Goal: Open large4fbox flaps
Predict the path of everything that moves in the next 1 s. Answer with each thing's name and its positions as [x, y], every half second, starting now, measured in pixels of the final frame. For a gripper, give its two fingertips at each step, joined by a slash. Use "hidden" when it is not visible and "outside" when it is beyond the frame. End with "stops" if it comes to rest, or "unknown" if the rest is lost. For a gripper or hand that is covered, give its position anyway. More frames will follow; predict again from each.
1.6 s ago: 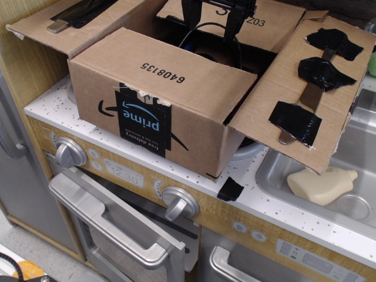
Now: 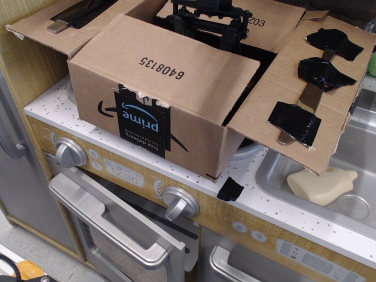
black robot gripper: [186, 52]/[223, 64] [172, 41]/[213, 54] [139, 54]/[184, 69]

